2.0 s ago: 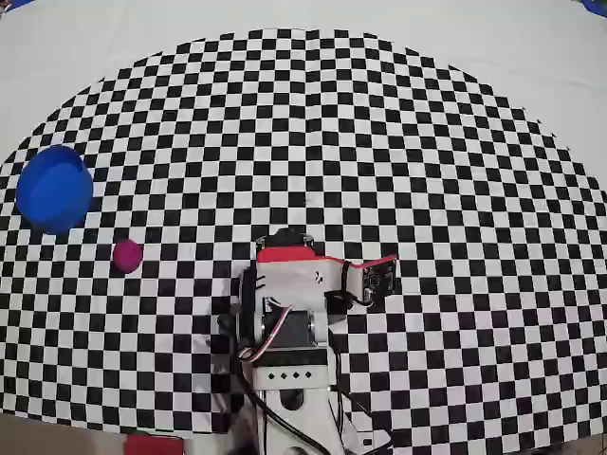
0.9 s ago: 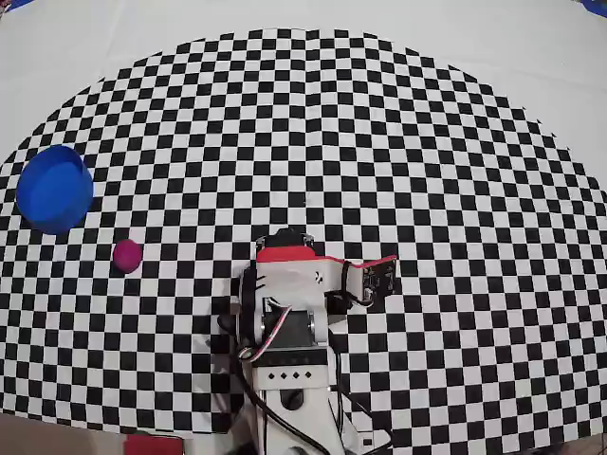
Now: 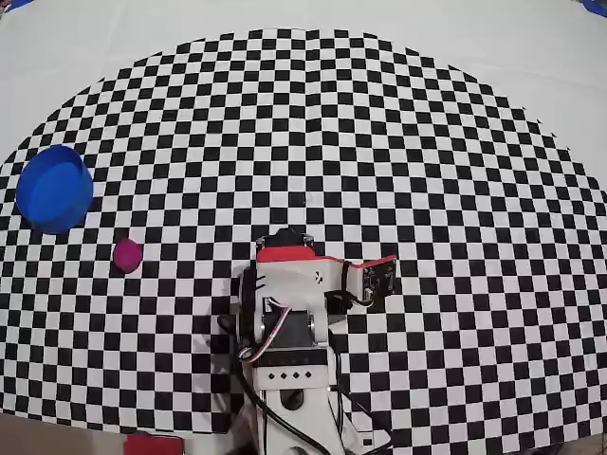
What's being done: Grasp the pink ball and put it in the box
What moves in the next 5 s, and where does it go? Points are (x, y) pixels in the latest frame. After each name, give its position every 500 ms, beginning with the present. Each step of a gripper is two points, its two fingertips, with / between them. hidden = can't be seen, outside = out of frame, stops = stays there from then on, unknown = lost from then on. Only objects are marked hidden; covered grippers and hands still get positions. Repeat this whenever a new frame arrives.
gripper: (291, 209)/(291, 209) (291, 209)/(291, 209) (291, 209)/(291, 209) (291, 209)/(291, 209) (291, 209)/(291, 209) (291, 209)/(291, 209) (291, 194)/(290, 192) (294, 147)/(276, 122) (300, 124)/(253, 119) (302, 114)/(253, 115) (295, 113)/(246, 117)

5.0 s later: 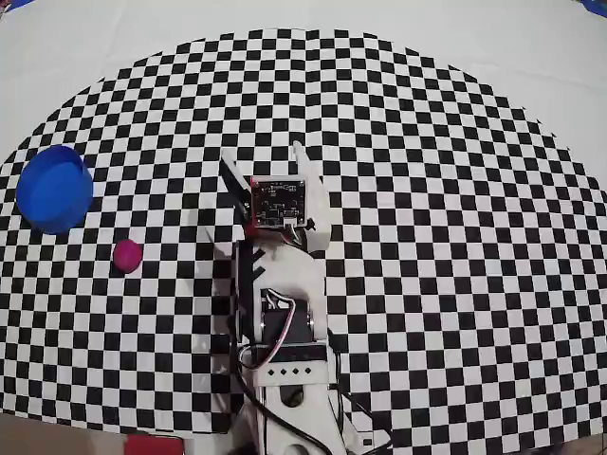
gripper: (295, 113)/(246, 117) (252, 116)/(204, 127) (203, 126)/(157, 145) (144, 152)/(104, 181) (114, 174)/(78, 207) (113, 183)/(79, 216) (111, 191)/(79, 223) (116, 201)/(86, 232) (113, 199)/(83, 229) (118, 195)/(88, 224) (117, 196)/(88, 224)

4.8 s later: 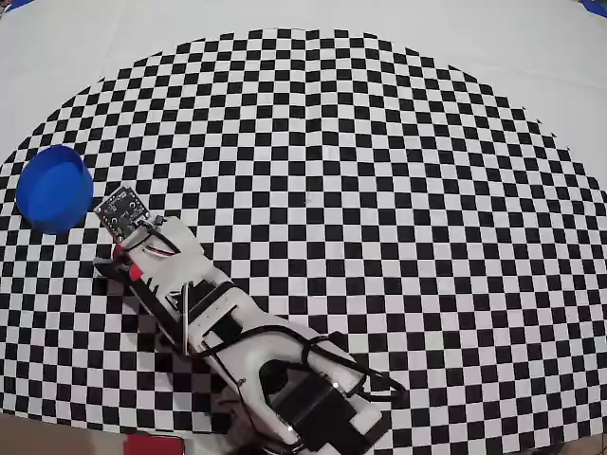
gripper: (117, 195)/(88, 223) (117, 196)/(89, 224) (118, 199)/(90, 226) (116, 196)/(88, 223) (120, 202)/(92, 229) (122, 206)/(95, 232) (122, 205)/(95, 231) (120, 204)/(93, 230) (120, 205)/(94, 231) stops

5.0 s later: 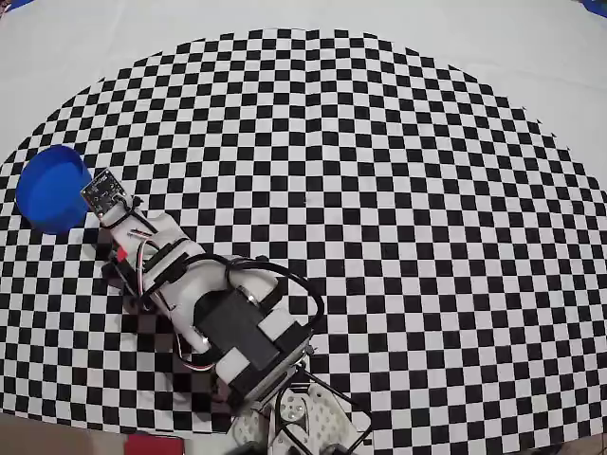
gripper: (123, 209)/(97, 235) (123, 211)/(98, 237) (125, 214)/(100, 240) (124, 217)/(113, 228) (125, 216)/(114, 227) (118, 206)/(107, 217) (110, 197)/(99, 208) (102, 189)/(91, 200) (90, 179)/(79, 191) (76, 159)/(65, 170) (65, 150)/(55, 161)

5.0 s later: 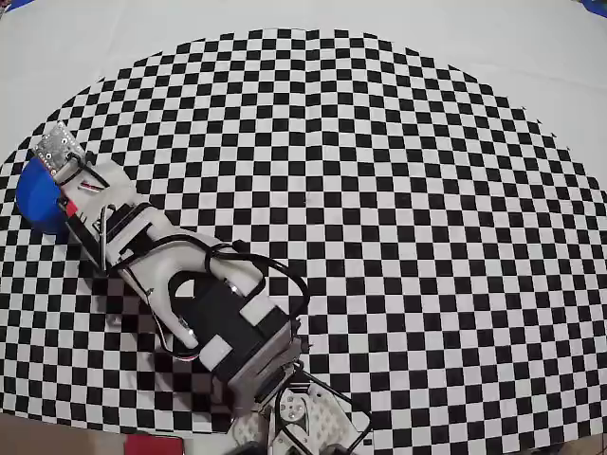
gripper: (65, 150)/(55, 161) (60, 142)/(50, 153) (55, 135)/(45, 146) (52, 131)/(42, 142) (44, 136)/(35, 147) (42, 140)/(33, 151) (42, 141)/(34, 152) (42, 141)/(34, 152) (42, 140)/(19, 170) (47, 119)/(21, 147) (84, 54)/(83, 54)

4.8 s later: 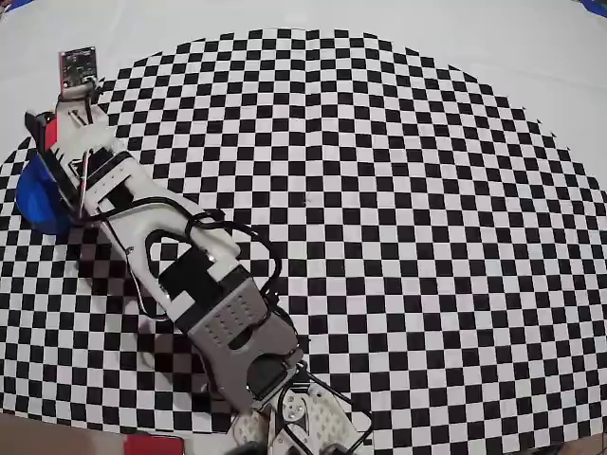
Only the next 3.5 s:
gripper: (53, 80)/(40, 87) (169, 42)/(169, 42) (263, 95)/(263, 95) (275, 155)/(275, 155) (279, 187)/(279, 187) (288, 200)/(288, 200) stops

